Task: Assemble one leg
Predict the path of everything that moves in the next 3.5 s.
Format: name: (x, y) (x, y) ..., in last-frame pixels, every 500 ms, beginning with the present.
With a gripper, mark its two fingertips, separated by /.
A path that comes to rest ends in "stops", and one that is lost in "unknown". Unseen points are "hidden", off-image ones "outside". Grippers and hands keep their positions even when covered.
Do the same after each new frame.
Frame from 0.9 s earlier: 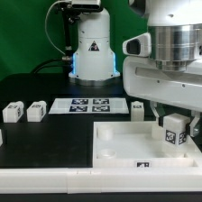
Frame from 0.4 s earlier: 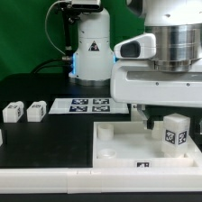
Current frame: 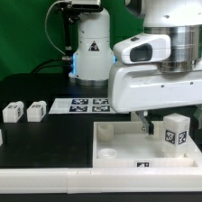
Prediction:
white table leg with markers: (176, 136) (176, 136) (176, 136) (176, 136) (157, 134) stops
white square tabletop: (145, 146) (145, 146) (145, 146) (144, 145) (125, 139) (125, 143) stops
gripper: (152, 132)/(191, 129) (158, 134)/(193, 126) (168, 131)/(184, 128) (168, 129)/(186, 130) (151, 126)/(166, 132) (142, 124)/(166, 134) (139, 123)/(169, 136) (139, 123)/(169, 136)

